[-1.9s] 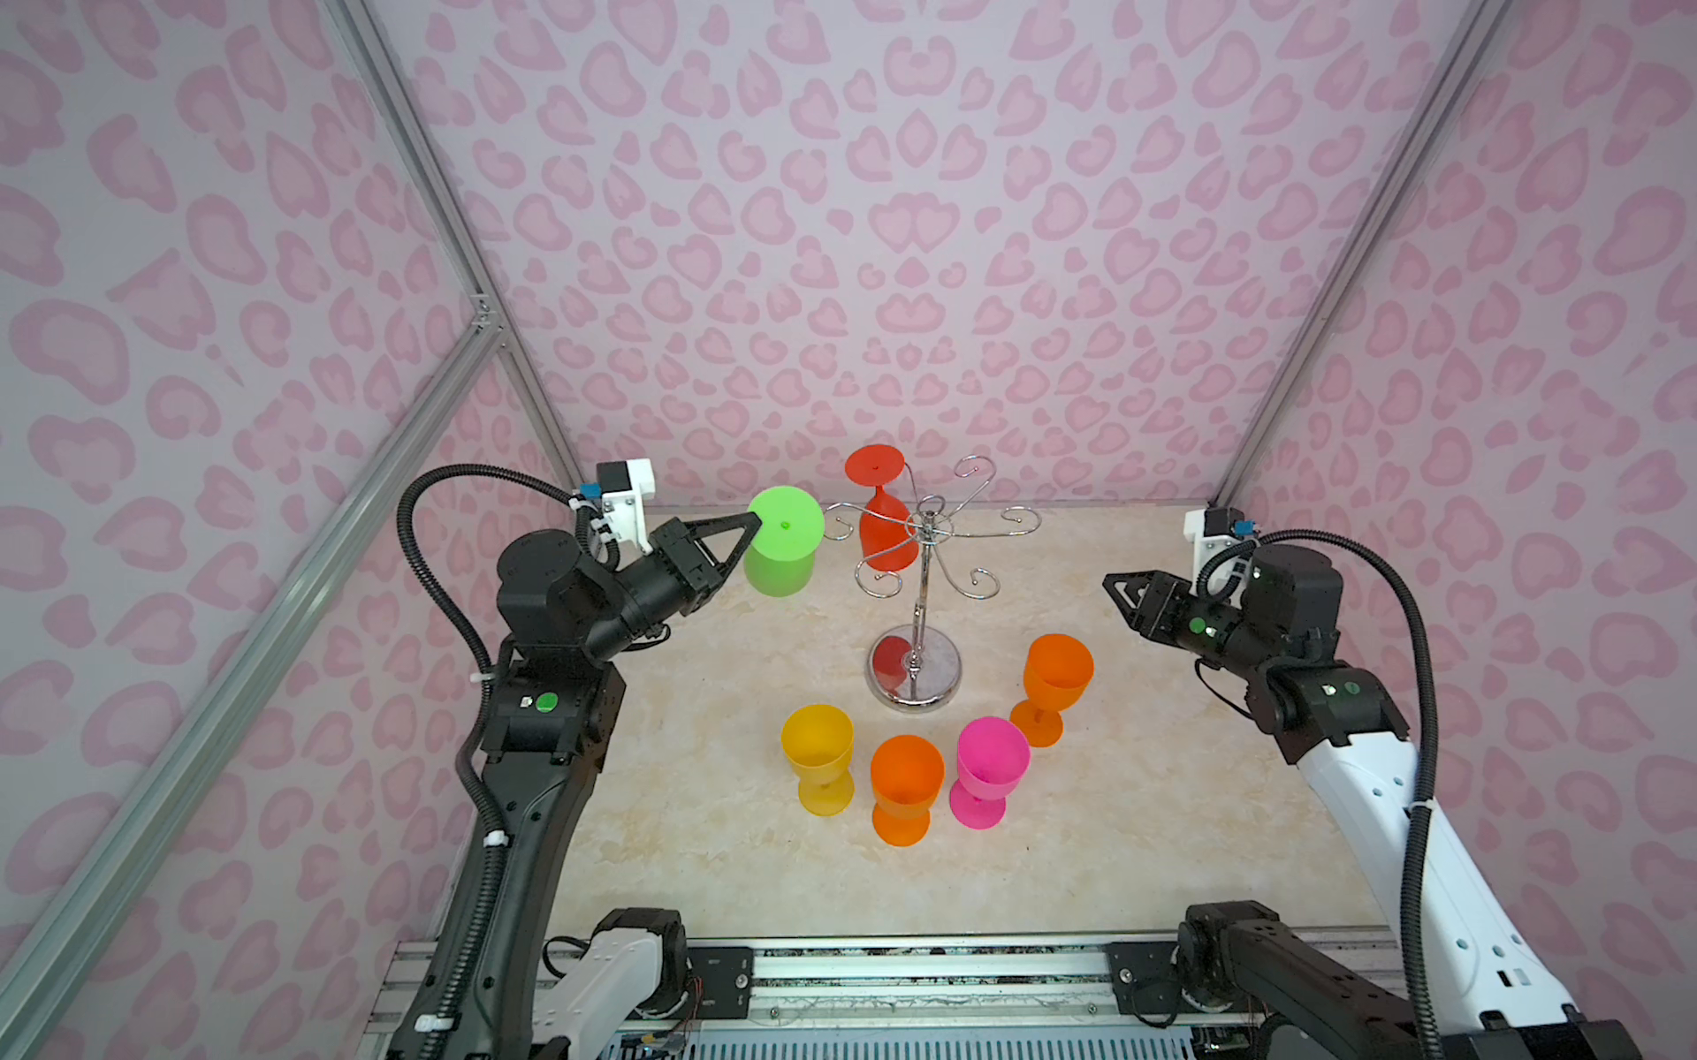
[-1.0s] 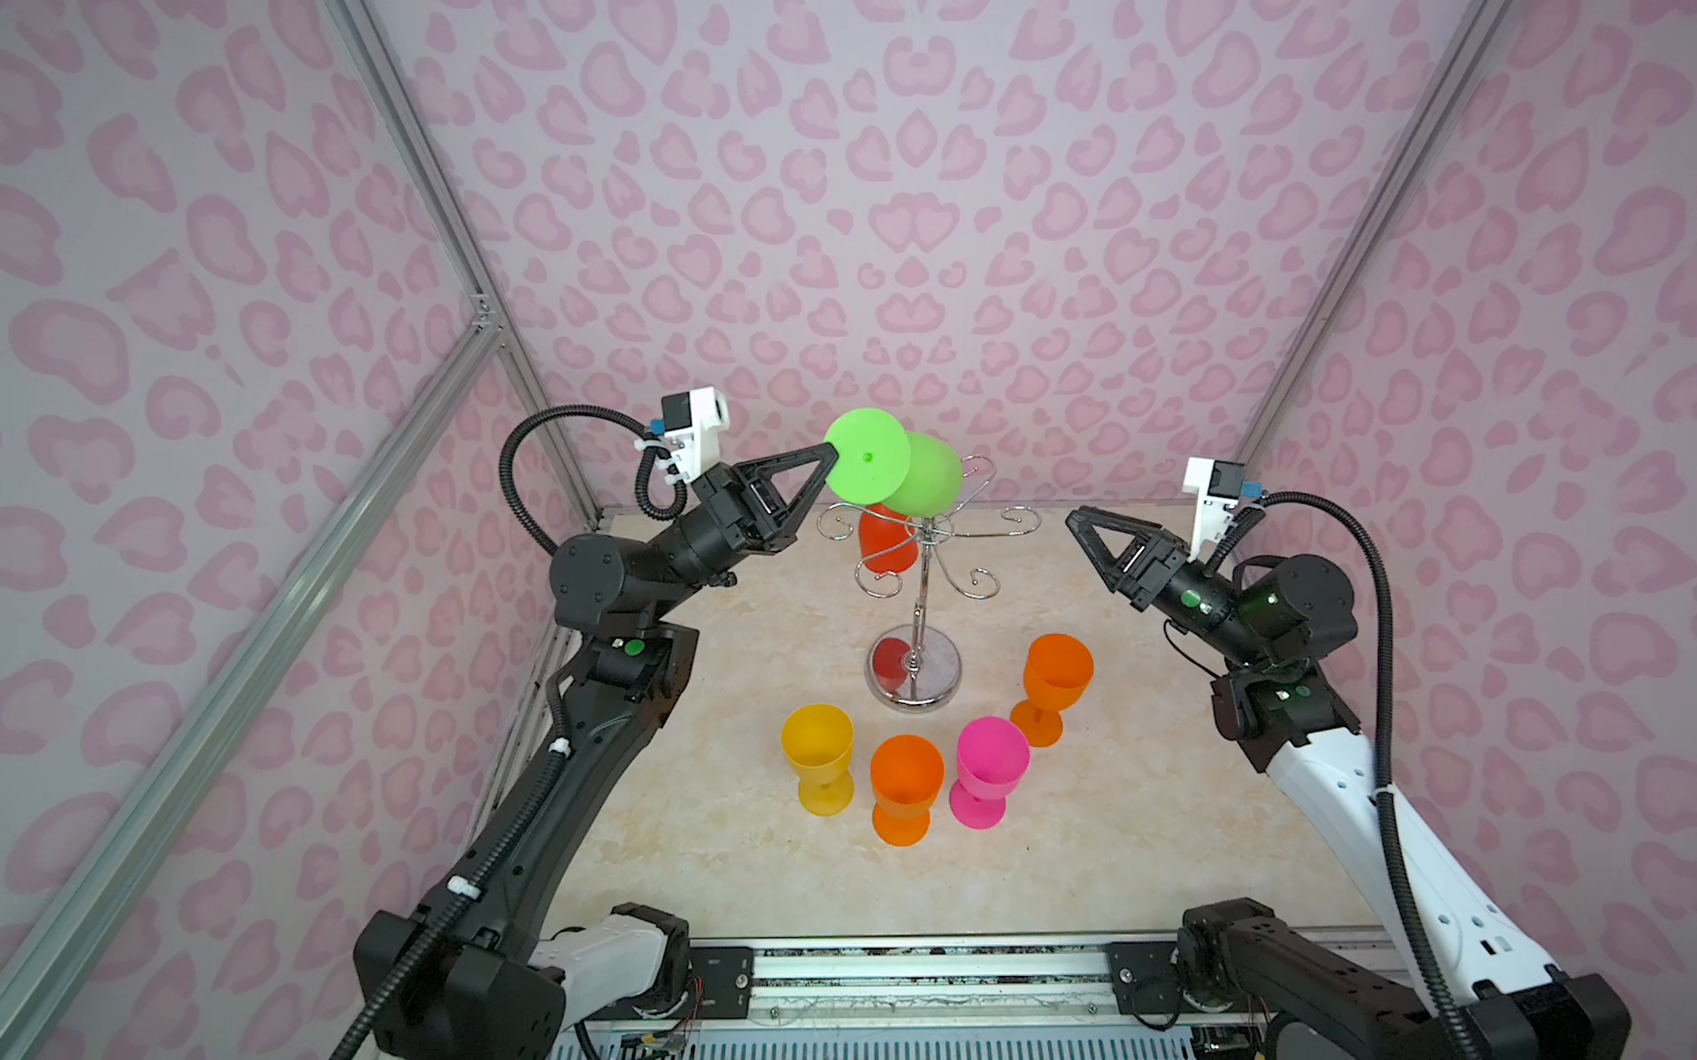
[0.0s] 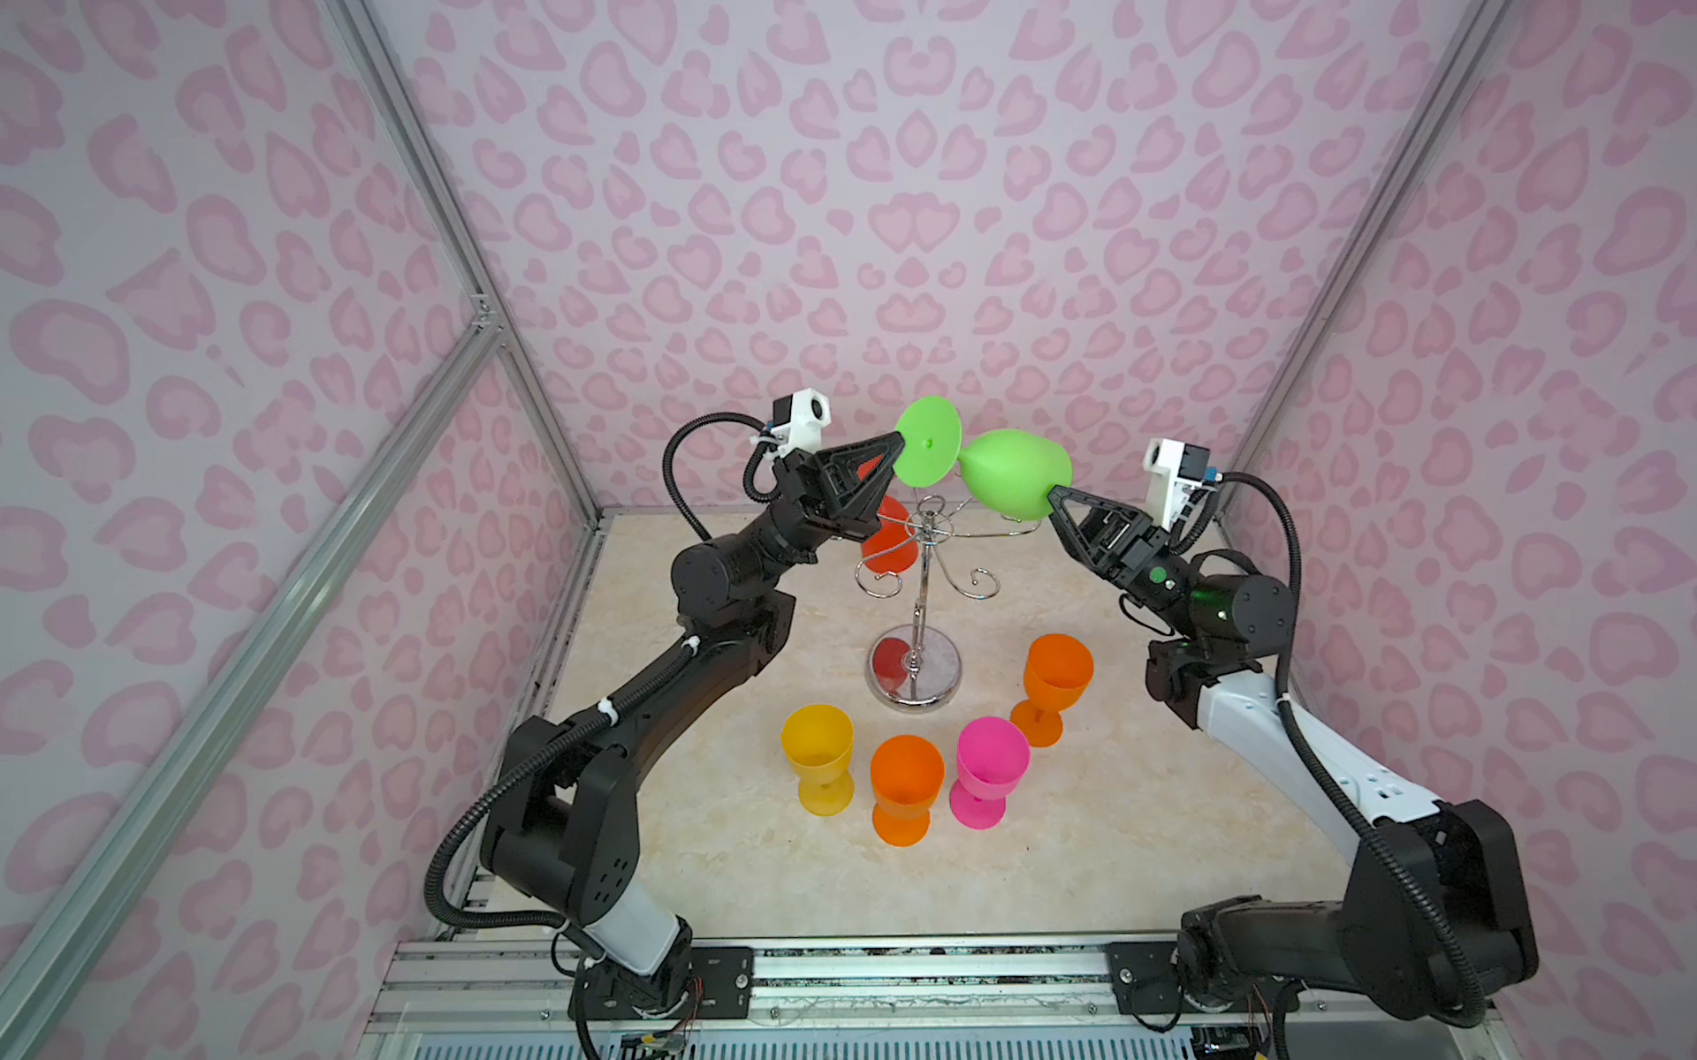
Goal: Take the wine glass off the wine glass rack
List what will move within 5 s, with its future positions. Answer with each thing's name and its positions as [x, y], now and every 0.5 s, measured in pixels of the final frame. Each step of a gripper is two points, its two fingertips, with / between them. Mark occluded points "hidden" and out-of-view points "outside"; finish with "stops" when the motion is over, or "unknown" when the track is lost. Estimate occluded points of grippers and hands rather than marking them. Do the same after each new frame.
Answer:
green plastic wine glass: [989, 461] [989, 458] [1000, 456] [1015, 456] [1108, 432] [1155, 469] [1139, 521] [1109, 572] [1091, 603] [1083, 609] [1075, 609]
robot's left gripper: [904, 441]/[901, 440] [904, 431]/[902, 430] [906, 428]/[895, 422] [912, 438]/[892, 427] [912, 451]/[884, 439] [902, 454]/[881, 446] [873, 459]/[865, 451] [848, 468]/[856, 460] [827, 483]/[847, 476] stops
robot's right gripper: [1053, 490]/[1041, 487] [1052, 489]/[1042, 485] [1059, 490]/[1057, 489] [1075, 484]/[1074, 484] [1156, 466]/[1156, 465] [1188, 479]/[1188, 479] [1158, 529]/[1158, 530] [1107, 569]/[1108, 569] [1077, 598]/[1078, 598] [1066, 611]/[1067, 611] [1056, 607]/[1057, 607]

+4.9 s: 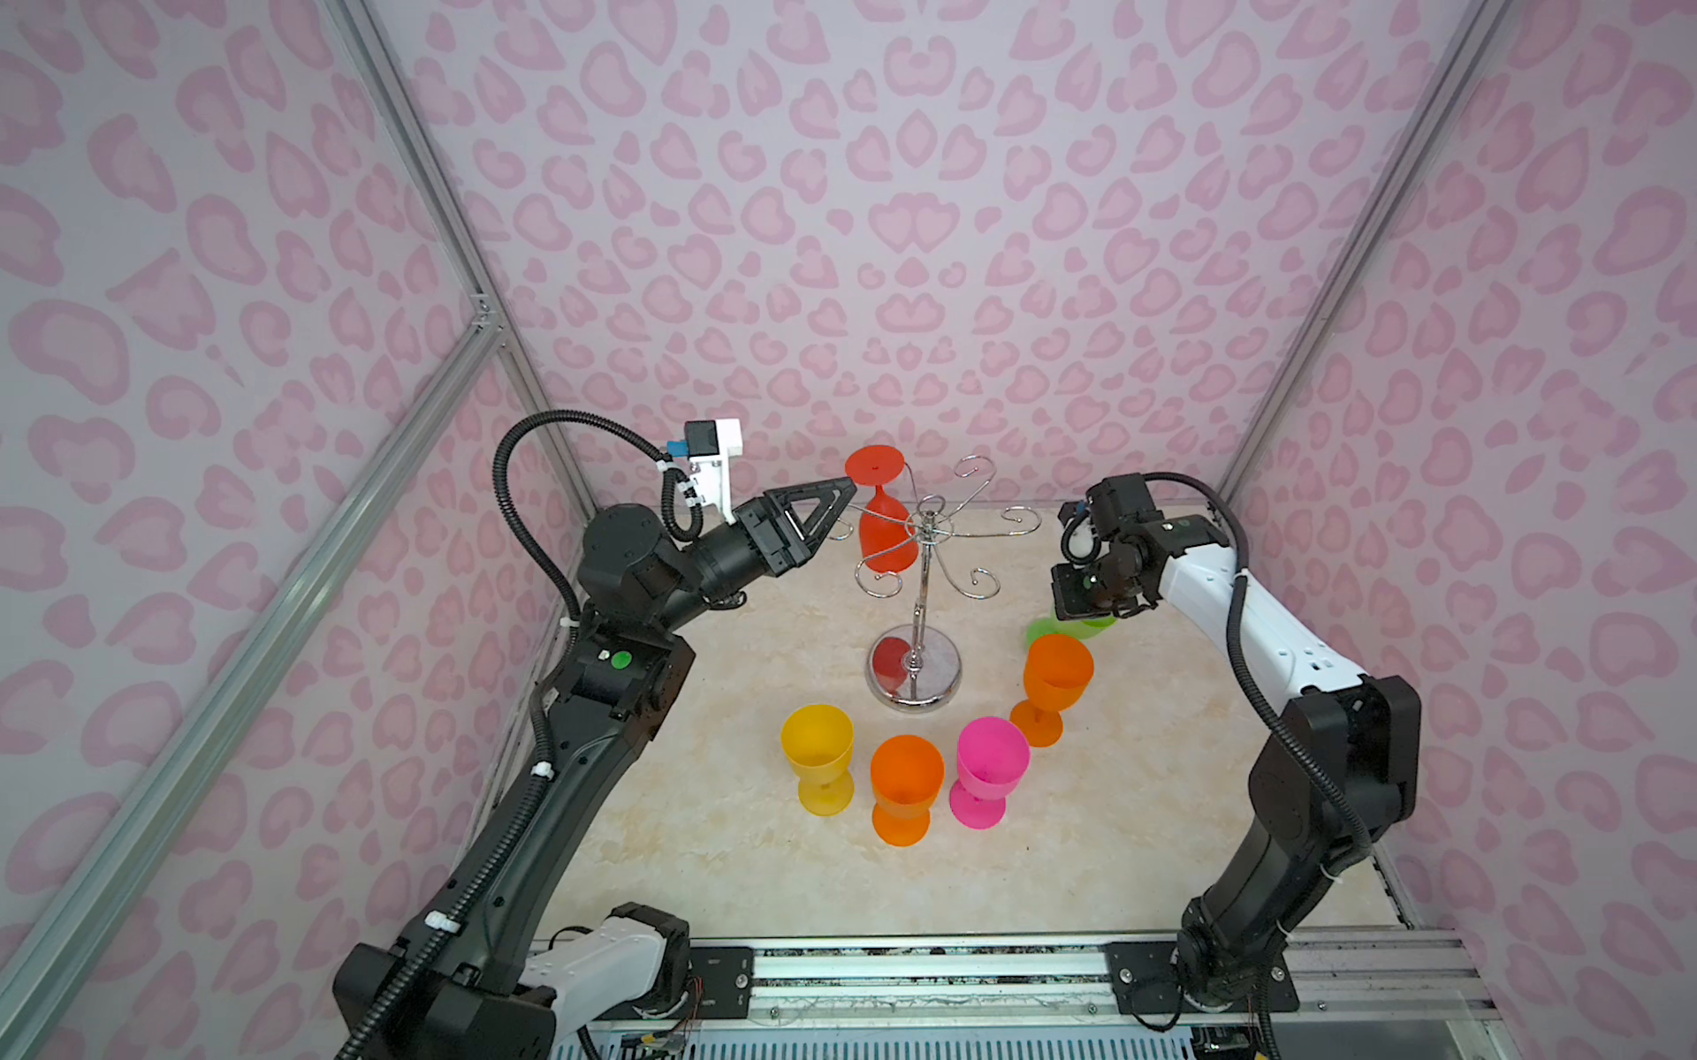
red plastic wine glass: [883, 514] [883, 514] [883, 514] [883, 514] [883, 514] [883, 514] [884, 511] [886, 498] [876, 487] [882, 484] [892, 481]
robot's left gripper: [831, 491]/[851, 485] [832, 494]/[852, 488] [829, 498]/[850, 490] [801, 482]/[824, 466] [818, 469]/[840, 452] [838, 470]/[854, 453] [856, 470]/[865, 459] [860, 461]/[861, 459] [861, 457]/[861, 455] stops
robot's right gripper: [1057, 606]/[1058, 606] [1052, 604]/[1063, 603] [1053, 589]/[1069, 588] [1077, 578]/[1093, 579] [1126, 567]/[1143, 571] stops

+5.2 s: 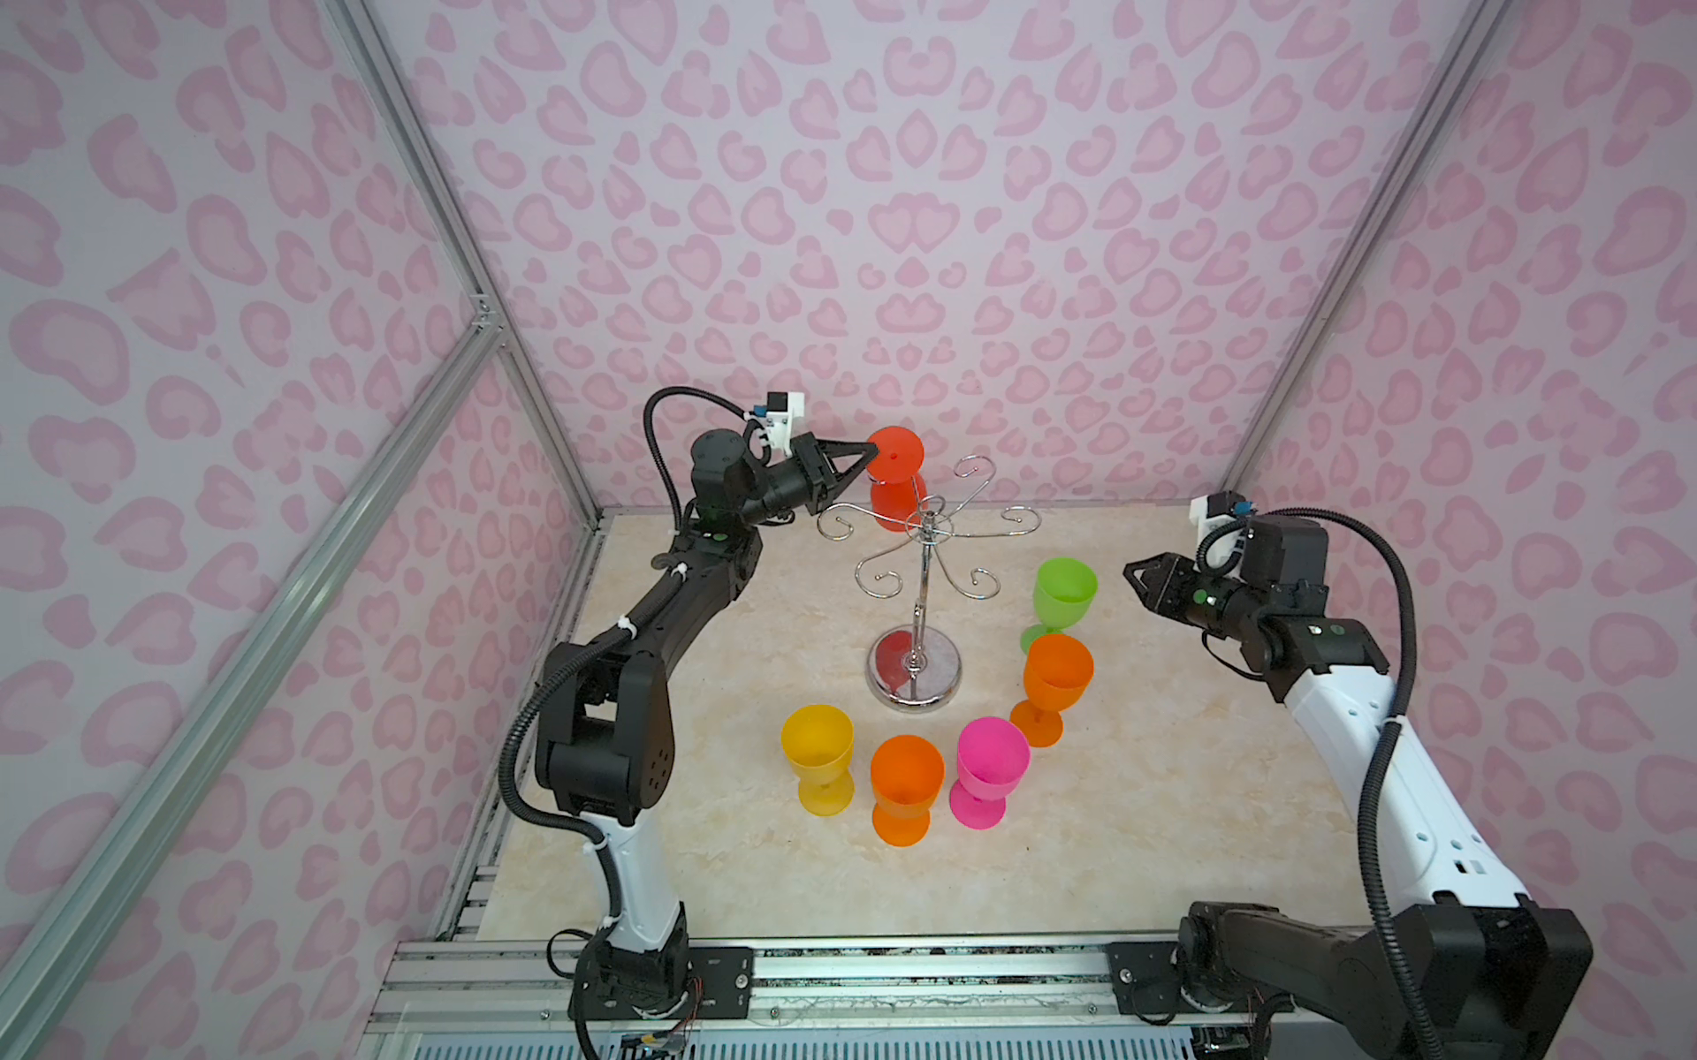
red plastic wine glass: [896, 480] [897, 490] [892, 493] [887, 493] [877, 495] [855, 496] [801, 473] [788, 442] [866, 439] [948, 448] [1008, 453]
robot's left gripper: [875, 449]/[876, 448] [877, 462]/[878, 460] [873, 463]/[873, 462] [867, 462]/[868, 461] [859, 467]/[860, 466] [836, 468]/[837, 467] [766, 458]/[767, 457] [746, 427]/[746, 427] [820, 431]/[820, 431] [911, 432]/[909, 432] [936, 433]/[934, 433]
robot's right gripper: [1126, 569]/[1141, 575] [1125, 569]/[1139, 574] [1126, 569]/[1139, 574] [1123, 569]/[1136, 575] [1122, 567]/[1135, 572] [1122, 566]/[1135, 571] [1126, 567]/[1139, 572] [1125, 535]/[1148, 546] [1123, 509]/[1140, 513] [1104, 479]/[1102, 480] [1099, 474]/[1087, 472]

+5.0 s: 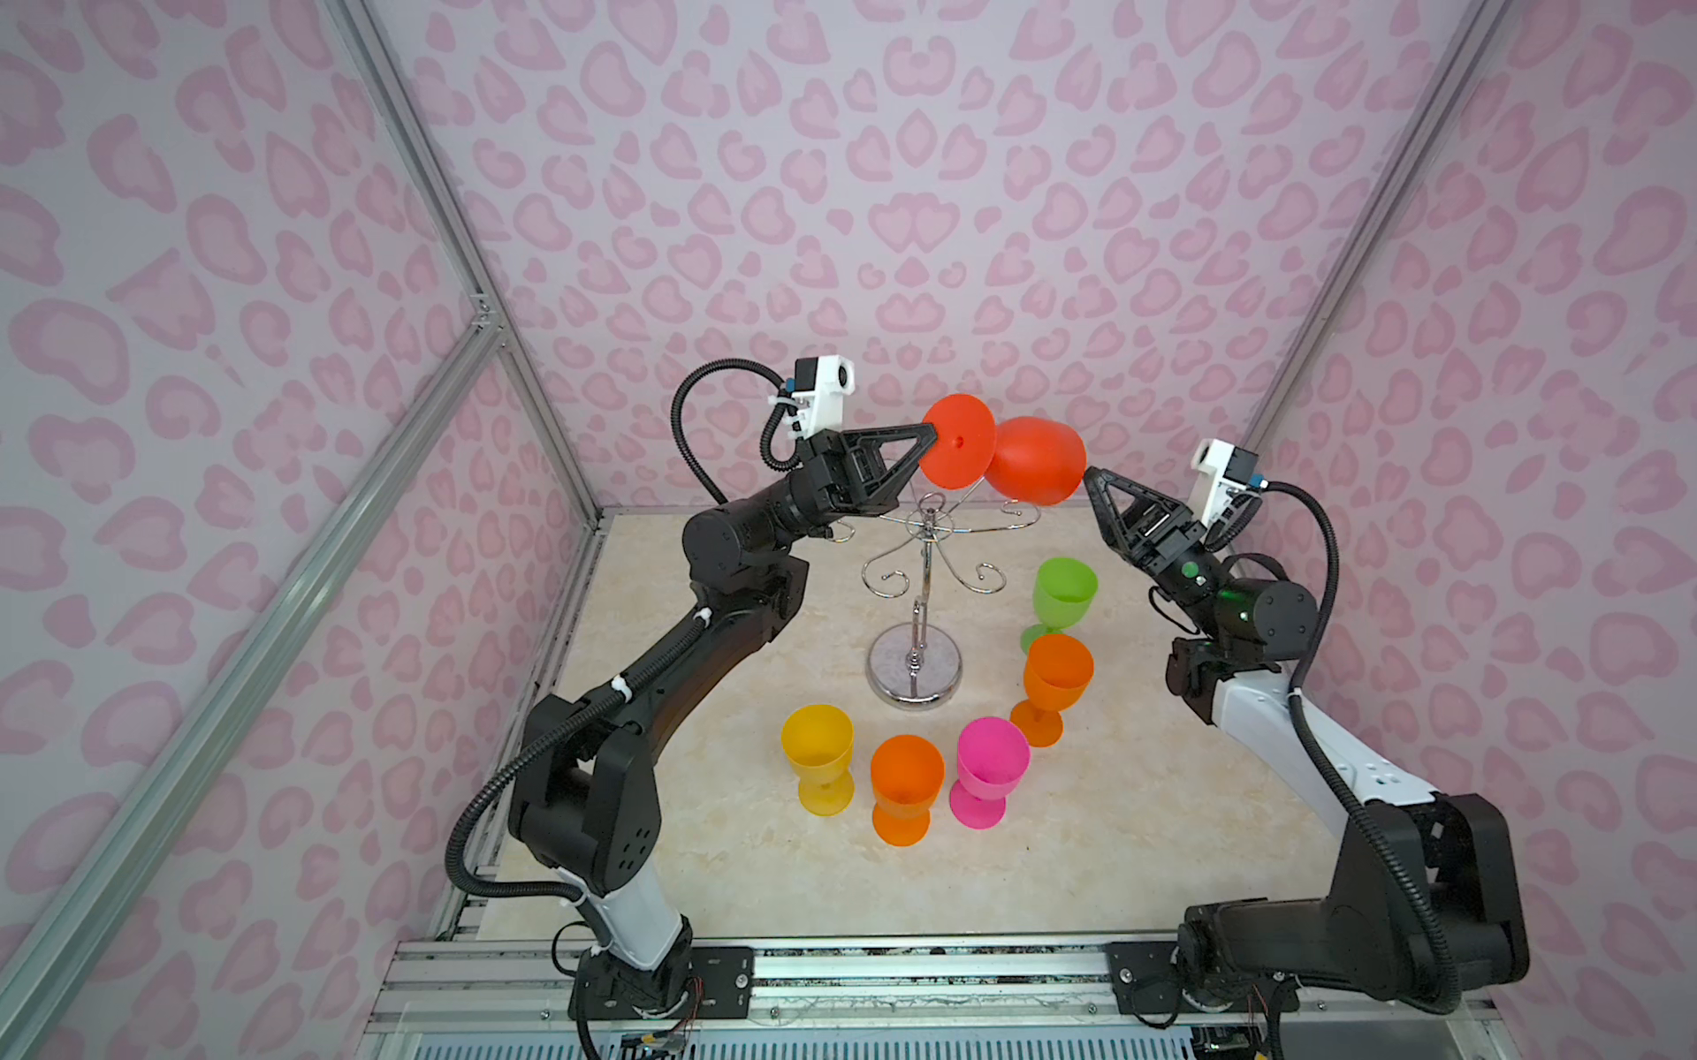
red plastic wine glass: [1008, 453] [1017, 453] [1026, 450] [1029, 449] [1031, 450] [1080, 426] [1139, 410] [1175, 437] [1167, 488] [1142, 536] [1122, 565]
robot's left gripper: [936, 433]/[934, 433] [947, 433]/[944, 432] [945, 415]/[942, 413] [944, 406]/[940, 404] [956, 409]/[938, 400] [961, 420]/[933, 405] [962, 438]/[933, 421] [961, 455]/[932, 448] [958, 471]/[936, 471] stops
robot's right gripper: [1099, 474]/[1087, 472] [1091, 475]/[1080, 471] [1090, 476]/[1087, 475] [1093, 476]/[1092, 476] [1094, 477]/[1093, 477] [1130, 458]/[1129, 457] [1212, 434]/[1212, 434] [1202, 449]/[1202, 449] [1178, 492]/[1179, 492] [1142, 526]/[1143, 527] [1119, 549]/[1120, 549]

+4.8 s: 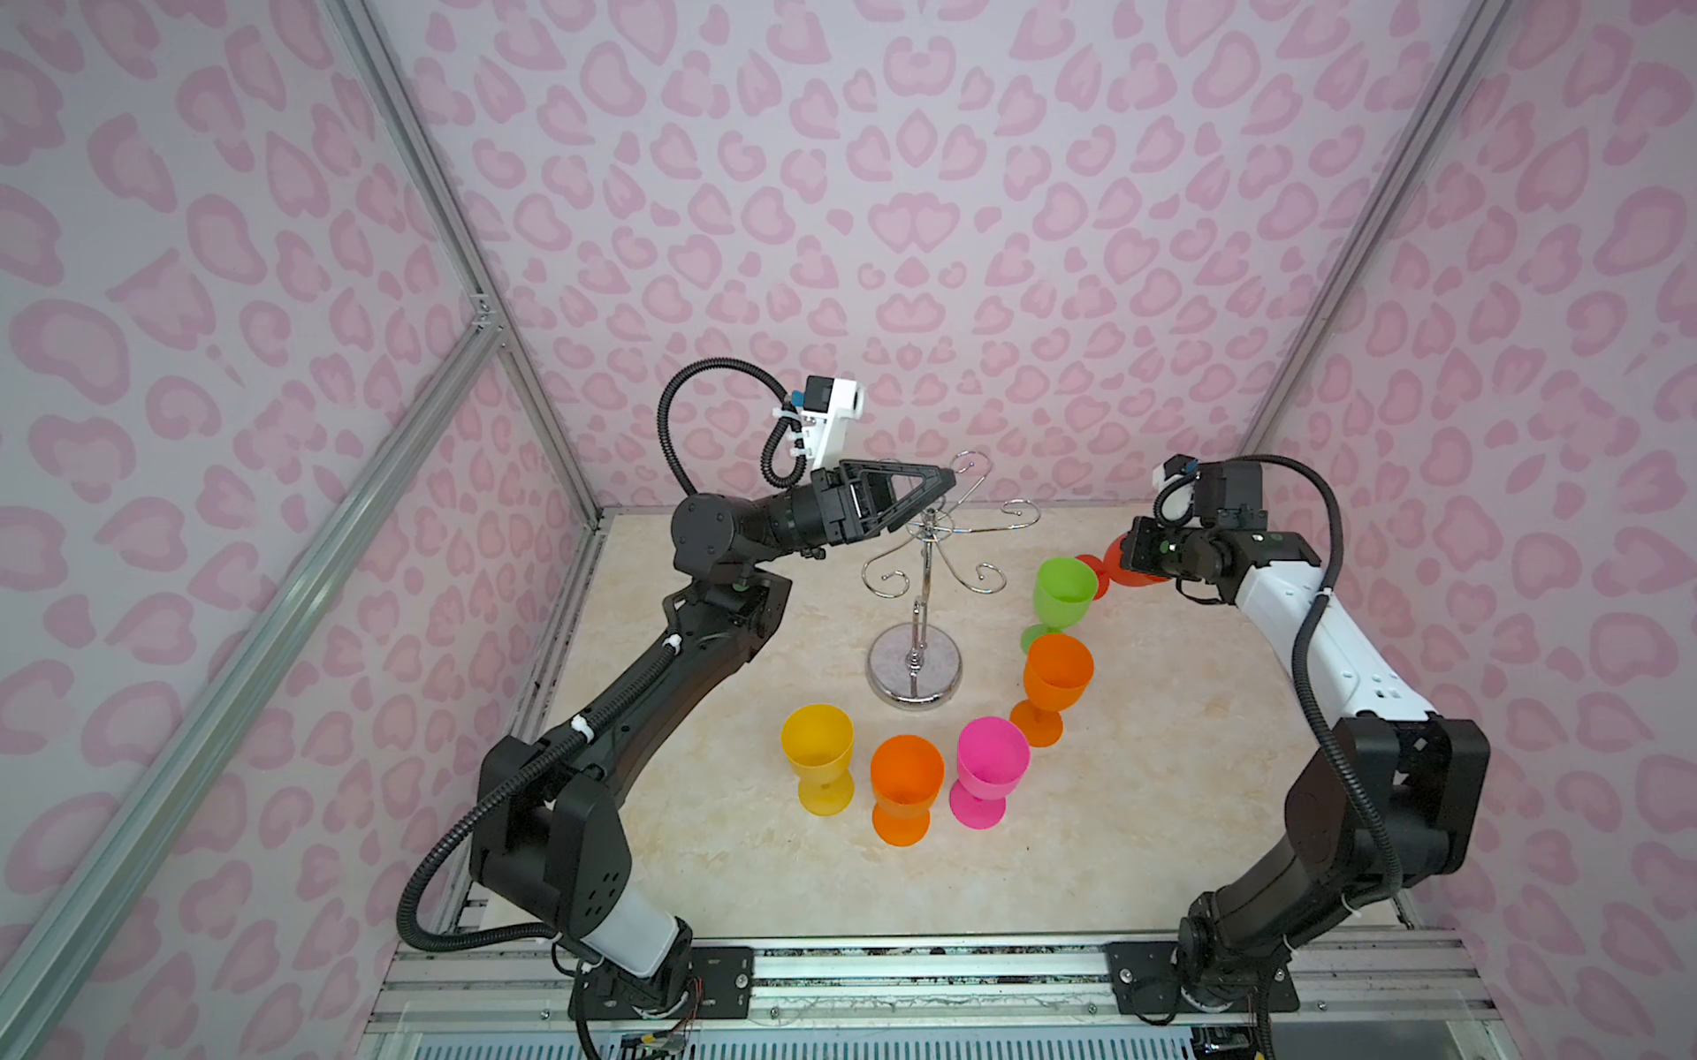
robot's left gripper: [952, 477]/[938, 477] [952, 479]/[939, 478] [952, 482]/[940, 480] [948, 490]/[937, 489] [946, 496]/[936, 496] [895, 492]/[898, 492] [747, 503]/[803, 502] [614, 601]/[690, 576] [615, 660]/[685, 640] stops
robot's right gripper: [1122, 545]/[1122, 545] [1110, 549]/[1111, 549] [1099, 552]/[1099, 552] [1091, 553]/[1097, 553] [1088, 539]/[1102, 540] [1109, 516]/[1124, 518] [1154, 520]/[1174, 522] [1167, 555]/[1194, 557] [1153, 566]/[1205, 573] [1142, 610]/[1201, 621] [1126, 646]/[1185, 653]

